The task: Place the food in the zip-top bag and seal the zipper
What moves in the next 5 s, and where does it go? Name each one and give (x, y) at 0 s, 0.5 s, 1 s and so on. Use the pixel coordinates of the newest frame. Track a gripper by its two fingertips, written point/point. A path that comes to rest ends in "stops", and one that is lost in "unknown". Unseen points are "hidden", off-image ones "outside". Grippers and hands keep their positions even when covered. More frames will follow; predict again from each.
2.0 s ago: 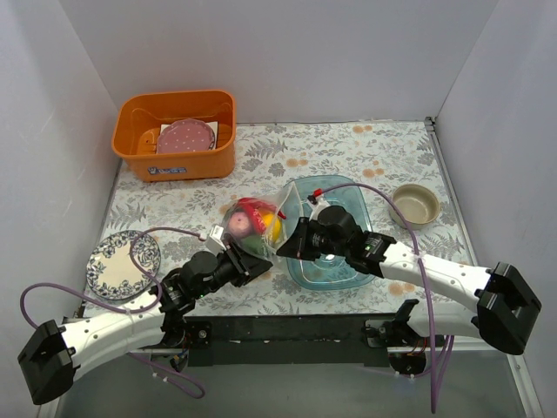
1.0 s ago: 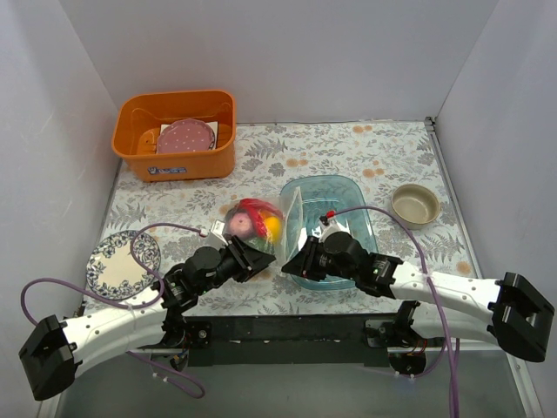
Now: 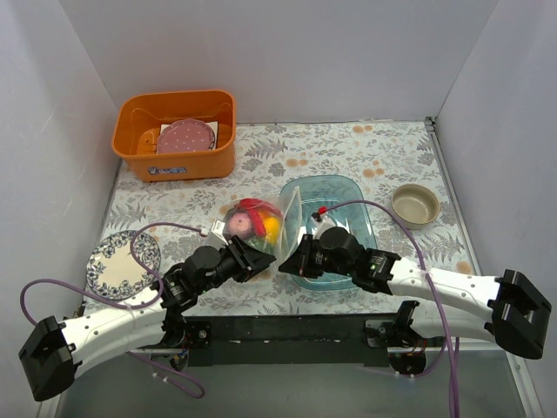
robot's left gripper: (269, 262)/(274, 257) (267, 267)/(276, 257) (274, 265)/(280, 259) (278, 261)/(279, 259) (275, 259)/(279, 255) (278, 257)/(278, 256) (279, 261)/(280, 260) (282, 263)/(282, 262) (284, 266)/(284, 266) stops

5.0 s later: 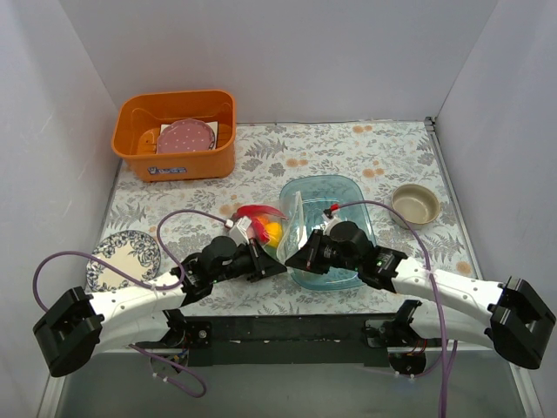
clear zip-top bag with toy food: (265, 233) (269, 241) (268, 244) (267, 244) (267, 244) (268, 243) (268, 241) (268, 242) (268, 243) stops
robot's left gripper: (286, 269)/(287, 269) (286, 274)/(287, 273) (282, 276)/(283, 276) (278, 277)/(279, 276) (278, 276)/(279, 276) (279, 275)/(280, 274) (284, 276)/(284, 276) (284, 278)/(285, 277) (284, 280)/(285, 280) (283, 281)/(284, 281) (282, 286)/(282, 286)
robot's right gripper: (287, 261)/(288, 261) (292, 273)/(293, 273) (291, 279)/(291, 280) (289, 283)/(296, 285) (283, 282)/(288, 283) (286, 278)/(286, 278) (289, 275)/(289, 275) (289, 274)/(289, 274) (289, 274)/(289, 274) (289, 273)/(289, 273) (293, 251)/(293, 251)

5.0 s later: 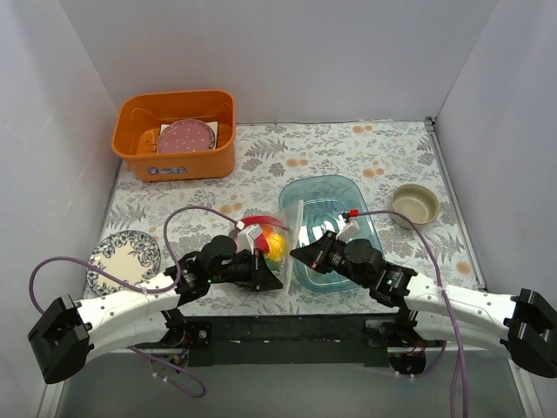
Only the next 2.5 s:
robot's left gripper: (281, 286)/(282, 286) (278, 289)/(279, 289) (275, 291)/(276, 291) (273, 290)/(273, 290) (265, 284)/(279, 285) (262, 254)/(288, 257)
robot's right gripper: (293, 251)/(293, 251) (303, 232)/(303, 232) (306, 209)/(306, 209) (301, 200)/(303, 201) (313, 164)/(327, 165) (332, 182)/(354, 179)

